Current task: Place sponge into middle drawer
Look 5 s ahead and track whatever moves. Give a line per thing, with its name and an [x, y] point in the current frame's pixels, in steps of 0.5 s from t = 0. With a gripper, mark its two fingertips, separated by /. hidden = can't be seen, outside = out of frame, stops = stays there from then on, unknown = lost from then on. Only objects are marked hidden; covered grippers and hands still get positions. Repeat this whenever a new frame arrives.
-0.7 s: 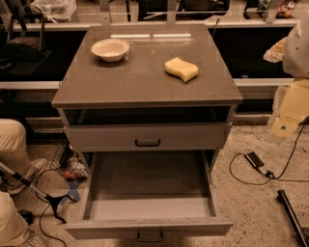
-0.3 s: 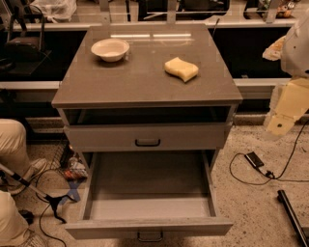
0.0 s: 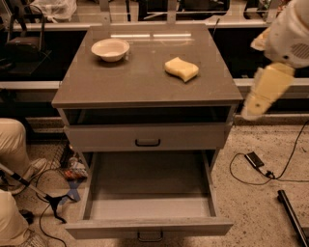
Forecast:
yellow sponge: [182, 69] [182, 69] [182, 69] [182, 69] [182, 69] [182, 69] [179, 70] [176, 71] [183, 69] [195, 68] [195, 77]
robot gripper: [248, 116]/[252, 45] [214, 88]/[230, 37] [190, 76]/[212, 36] [176, 74]/[200, 40] [169, 77]/[193, 44] [165, 78]/[189, 47] [166, 78]/[184, 54] [169, 79]/[179, 64] [179, 76]/[186, 64] [192, 76]/[198, 64] [193, 86]/[198, 72]

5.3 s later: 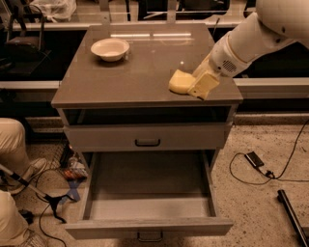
yellow sponge: [191, 84] [193, 88] [200, 111] [203, 142] [191, 170] [188, 176] [185, 181] [180, 188] [172, 192] [162, 194] [154, 193]
robot gripper: [190, 93]/[194, 78] [193, 96]/[197, 81] [201, 120]/[204, 105] [203, 150]/[207, 136] [192, 177]/[195, 165] [189, 183]/[191, 170] [185, 189]/[188, 176] [180, 195]/[183, 182] [172, 200]/[174, 187] [162, 201]/[165, 189] [154, 201]/[157, 188]

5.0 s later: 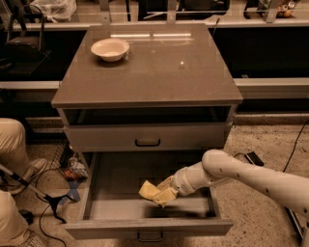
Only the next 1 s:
robot gripper: [154, 201]/[157, 188] [152, 200]/[158, 183] [150, 207]/[166, 175]

